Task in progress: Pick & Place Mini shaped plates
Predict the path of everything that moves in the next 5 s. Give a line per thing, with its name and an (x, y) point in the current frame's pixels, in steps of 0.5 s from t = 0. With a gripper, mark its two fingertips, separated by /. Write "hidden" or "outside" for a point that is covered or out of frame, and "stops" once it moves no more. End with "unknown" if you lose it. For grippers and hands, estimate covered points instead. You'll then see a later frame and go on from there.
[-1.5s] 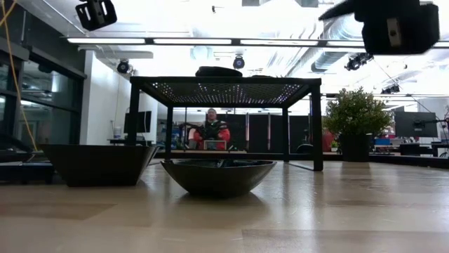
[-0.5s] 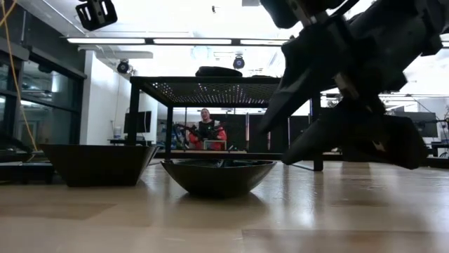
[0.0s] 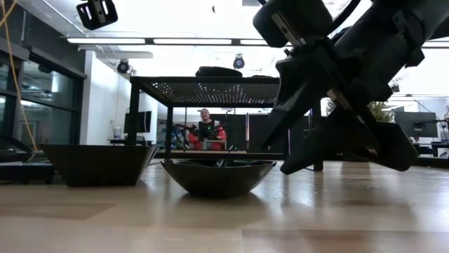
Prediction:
black curved bowl: (218, 178) (218, 178) (217, 178) (220, 176) (226, 172) (222, 118) (217, 65) (215, 18) (218, 9) (219, 14) (216, 17)
robot's left gripper: outside outside outside outside outside outside outside outside (182, 0)/outside (190, 20)/(197, 0) (190, 23)/(200, 5)
robot's right gripper: (259, 148)/(280, 169) (250, 159)/(271, 182) (250, 164)/(268, 183) (255, 169)/(265, 180) (261, 174)/(262, 176) (245, 109)/(245, 110) (234, 32)/(234, 32) (233, 32)/(233, 32) (236, 16)/(236, 16) (236, 16)/(236, 16) (232, 18)/(232, 18)

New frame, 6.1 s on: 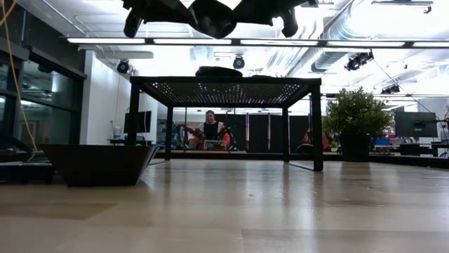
black curved bowl: (213, 18) (210, 10) (208, 7) (206, 10) (203, 12) (202, 17) (213, 37) (213, 48) (214, 58) (215, 68) (216, 73)
robot's left gripper: (194, 16)/(194, 15) (195, 13)/(195, 13) (195, 13)/(195, 13) (196, 9)/(196, 9) (190, 20)/(190, 20) (190, 28)/(190, 28) (198, 46)/(198, 46) (201, 58)/(201, 58) (200, 67)/(200, 67) (202, 68)/(202, 68) (203, 75)/(203, 75)
robot's right gripper: (228, 19)/(228, 19) outside/(221, 9) outside outside outside/(297, 8) (309, 11)/(311, 23) (318, 36)/(320, 47) stops

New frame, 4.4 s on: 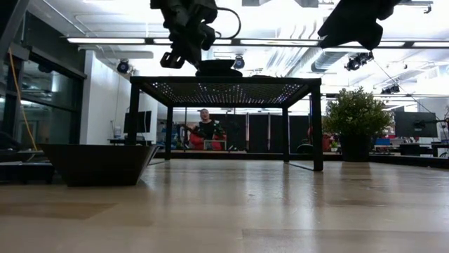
black curved bowl: (215, 67) (216, 73) stops
robot's left gripper: (200, 69)/(200, 69) (204, 75)/(204, 75) (203, 75)/(203, 75) (203, 74)/(203, 74) (202, 77)/(205, 73) (201, 66)/(204, 63) (190, 43)/(192, 39) (163, 4)/outside outside (96, 36)/(96, 28) (62, 92)/(62, 85)
robot's right gripper: (318, 37)/(320, 47) (318, 37)/(320, 47) (318, 37)/(320, 47) (318, 37)/(320, 47) (318, 37)/(320, 47) (318, 37)/(320, 47) (319, 36)/(321, 47) (320, 36)/(321, 47) (320, 29)/(322, 40) (321, 25)/(322, 36) (322, 23)/(322, 35)

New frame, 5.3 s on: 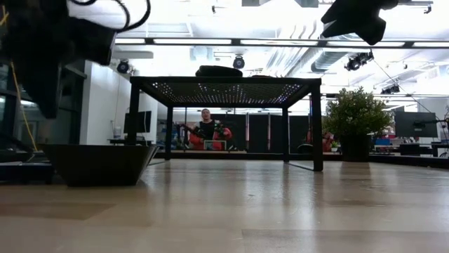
black flat rectangular plate: (20, 172) (20, 172) (20, 172) (20, 172) (20, 172) (18, 170) (15, 137) (62, 103) (121, 69) (180, 36) (182, 49)
robot's left gripper: (55, 118)/(53, 113) (50, 148)/(44, 145) (44, 168)/(36, 167) (41, 171)/(33, 169) (37, 170)/(36, 170) (34, 167)/(34, 167) (32, 129)/(32, 129) (53, 67)/(53, 67) (133, 10)/(133, 10) (164, 32)/(164, 32) (170, 43)/(170, 43)
robot's right gripper: (322, 23)/(323, 35) (320, 25)/(321, 36) (318, 33)/(320, 43) (318, 33)/(319, 43) stops

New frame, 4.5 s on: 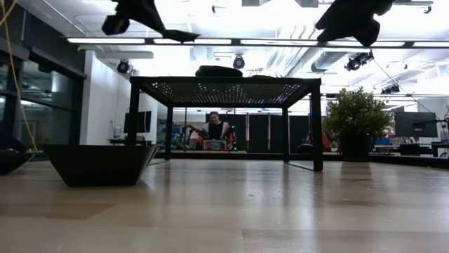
black flat rectangular plate: (180, 36) (182, 49) (187, 59) (185, 70) (181, 76) (180, 77) (179, 78) (178, 79) stops
robot's left gripper: (164, 32)/(164, 32) (170, 43)/(170, 43) (177, 56)/(177, 56) (180, 65)/(180, 65) (172, 73)/(172, 73) (171, 73)/(171, 73) (172, 76)/(172, 76) (172, 77)/(172, 77) (173, 78)/(173, 78) stops

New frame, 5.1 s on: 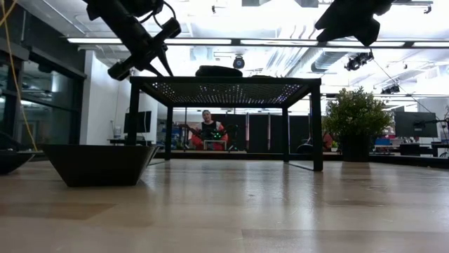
robot's left gripper: (171, 82)/(175, 79) (169, 72)/(175, 66) (151, 55)/(157, 48) (124, 57)/(129, 50) (83, 75)/(86, 68) (51, 118)/(53, 112) (45, 123)/(50, 117) (50, 135)/(62, 133) (58, 142)/(61, 138) (21, 145)/(28, 143) (56, 137)/(61, 131)

